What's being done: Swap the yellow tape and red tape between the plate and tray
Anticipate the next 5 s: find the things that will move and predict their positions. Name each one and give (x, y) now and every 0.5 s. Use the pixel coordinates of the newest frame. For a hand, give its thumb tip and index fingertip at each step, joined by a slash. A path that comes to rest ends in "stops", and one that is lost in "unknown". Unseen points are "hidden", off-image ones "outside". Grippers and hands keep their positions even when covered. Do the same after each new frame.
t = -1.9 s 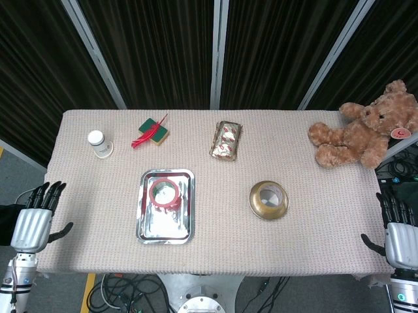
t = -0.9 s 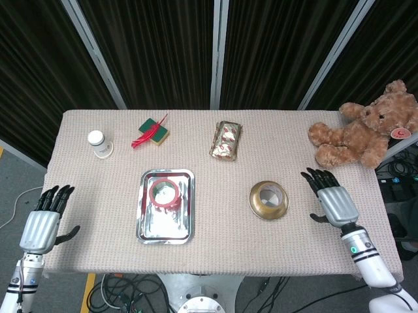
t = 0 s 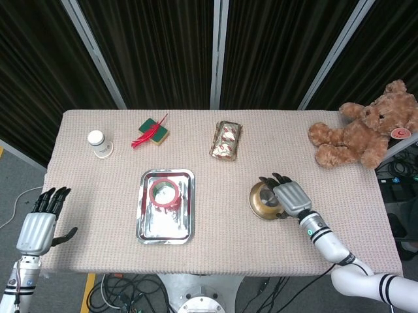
yellow tape roll: (268, 200) (263, 194) (232, 204) (219, 210) stops
red tape roll: (165, 193) (165, 193) (165, 193) (165, 193) (165, 193) (165, 193) (165, 193) (165, 193) (169, 189) (197, 177) (211, 174)
left robot hand: (77, 228)/(71, 189) (77, 228)/(70, 189) (75, 229)/(68, 189) (73, 229)/(66, 190) (78, 227)/(73, 188) (123, 220)/(129, 180) (150, 214)/(165, 177) (159, 212)/(176, 178) (164, 206)/(181, 177) (193, 193)/(211, 165) (207, 188)/(227, 159)
right robot hand: (277, 215)/(259, 177) (272, 207)/(254, 177) (241, 217)/(220, 189) (230, 223)/(204, 193) (240, 216)/(215, 181) (302, 206)/(295, 161) (337, 206)/(340, 158) (349, 206)/(355, 159) (353, 206)/(361, 159) (362, 207)/(375, 159) (369, 207)/(386, 159)

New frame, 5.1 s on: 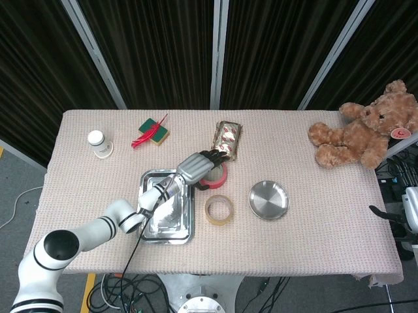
yellow tape roll: (219, 210) (219, 210) (219, 210) (219, 210) (219, 210) (215, 211) (168, 203) (167, 199) stops
left robot hand: (208, 187)/(229, 158) (198, 198)/(221, 171) (195, 226)/(227, 205) (202, 220)/(236, 205) (203, 222)/(237, 209) (202, 222)/(233, 208) (158, 215)/(181, 192) (154, 213)/(176, 187) (106, 205)/(114, 168) (63, 223)/(54, 185) (59, 224)/(47, 186)
right robot hand: (370, 207)/(387, 159) (371, 206)/(388, 158) (375, 206)/(392, 160) (376, 208)/(395, 162) (378, 209)/(398, 162) (378, 209)/(397, 162) (366, 208)/(381, 161) (346, 207)/(353, 160) (297, 196)/(283, 153) (238, 192)/(214, 157) (219, 190)/(195, 158)

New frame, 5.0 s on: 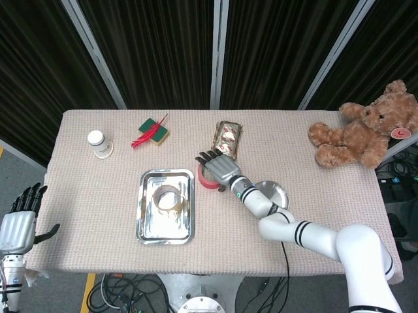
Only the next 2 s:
red tape roll: (212, 173) (214, 168) (252, 182) (264, 196) (265, 200)
left robot hand: (59, 224)/(47, 186) (62, 226)/(51, 188) (69, 227)/(59, 189) (71, 227)/(62, 189) (72, 228)/(64, 189)
right robot hand: (219, 190)/(195, 158) (221, 183)/(197, 149) (259, 198)/(237, 161) (272, 211)/(250, 174) (273, 216)/(251, 178)

